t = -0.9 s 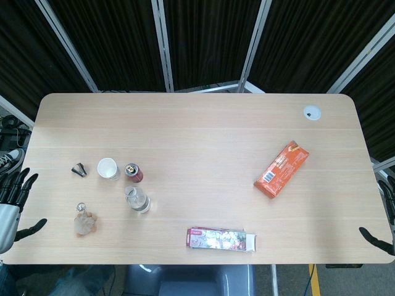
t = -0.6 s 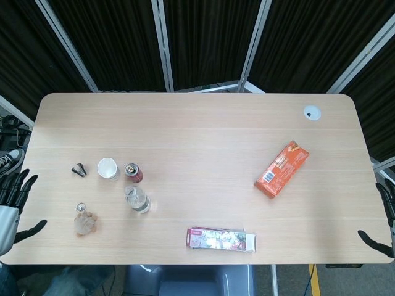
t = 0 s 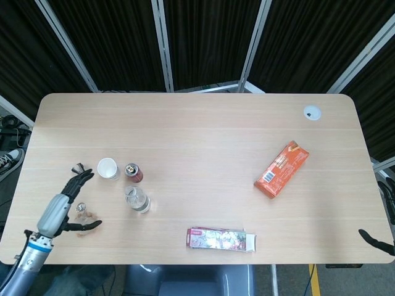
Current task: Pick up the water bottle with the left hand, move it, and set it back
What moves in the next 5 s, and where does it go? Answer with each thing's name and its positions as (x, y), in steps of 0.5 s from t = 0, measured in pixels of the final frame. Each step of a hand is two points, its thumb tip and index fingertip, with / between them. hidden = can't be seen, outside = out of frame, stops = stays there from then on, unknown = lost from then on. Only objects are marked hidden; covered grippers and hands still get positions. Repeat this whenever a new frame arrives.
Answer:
clear plastic water bottle: (138, 199) (138, 199) (138, 199) (138, 199) (138, 198) (139, 196) (105, 177) (67, 161) (57, 161) (76, 160) (70, 155)
left robot hand: (102, 221)/(94, 174) (128, 214)/(121, 168) (143, 210)/(140, 168) (149, 211)/(148, 171) (152, 209)/(152, 176) (151, 201)/(154, 189) (119, 181)/(122, 172) (81, 165)/(82, 154) (69, 168)/(67, 151) (85, 172)/(85, 151) (79, 167)/(81, 147)

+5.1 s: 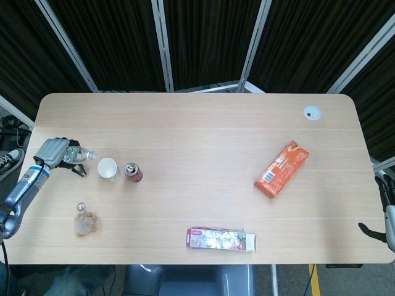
clear plastic water bottle: (68, 154) (68, 151) (66, 149) (64, 147) (65, 148) (69, 150) (88, 156) (130, 175) (160, 190) (160, 194) (157, 197)
left robot hand: (77, 166)/(80, 146) (77, 163)/(81, 146) (73, 162)/(80, 143) (70, 160)/(78, 142) (71, 161)/(78, 142) (77, 161)/(82, 143) (99, 164)/(101, 149) (143, 181)/(148, 172) (172, 197)/(176, 189) (173, 202)/(177, 192) (169, 207)/(169, 167)
right robot hand: (358, 223)/(375, 176) (359, 223)/(376, 176) (360, 223)/(376, 177) (360, 224)/(378, 177) (361, 224)/(379, 177) (360, 224)/(379, 178) (361, 225)/(380, 178) (363, 226)/(383, 178) stops

